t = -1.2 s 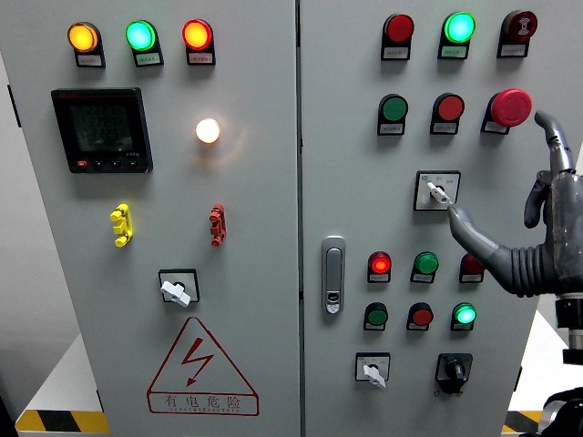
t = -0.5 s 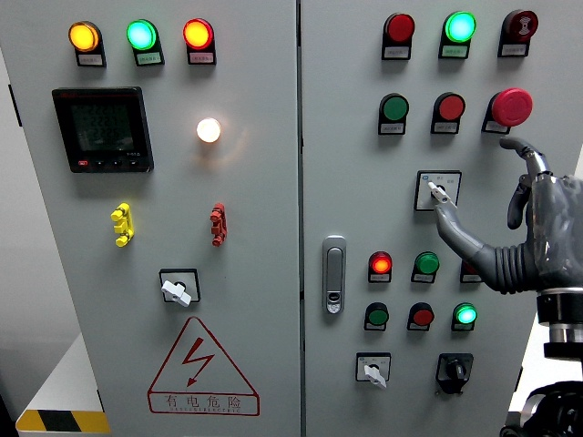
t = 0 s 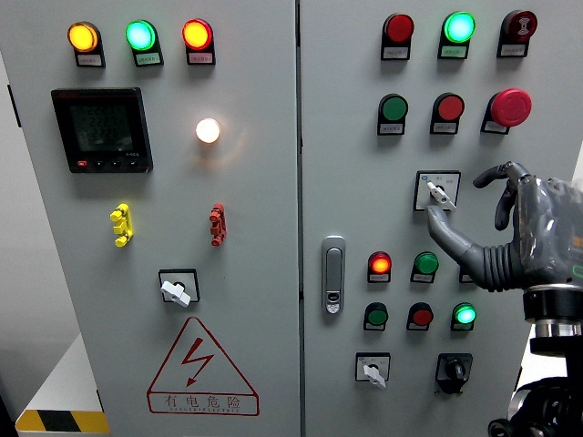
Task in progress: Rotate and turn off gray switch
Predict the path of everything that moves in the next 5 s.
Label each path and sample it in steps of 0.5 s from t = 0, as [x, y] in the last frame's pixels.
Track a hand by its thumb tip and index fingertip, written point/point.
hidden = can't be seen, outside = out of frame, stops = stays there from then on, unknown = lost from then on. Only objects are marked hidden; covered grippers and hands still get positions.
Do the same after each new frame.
gray robot hand: [431, 209]/[476, 183] [421, 211]/[464, 197] [413, 212]/[456, 202] [410, 211]/[453, 203] [409, 209]/[450, 203] [414, 201]/[447, 200] [423, 193]/[445, 200] [427, 193]/[444, 205] [438, 193]/[448, 203] [444, 203]/[465, 191] [444, 219]/[488, 176]

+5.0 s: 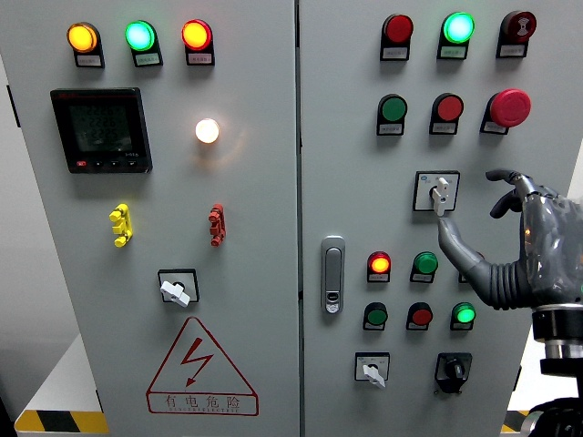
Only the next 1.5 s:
gray robot hand: [444, 219]/[488, 176] [451, 242]/[522, 154] [461, 265]/[535, 159] [469, 280]/[543, 168]

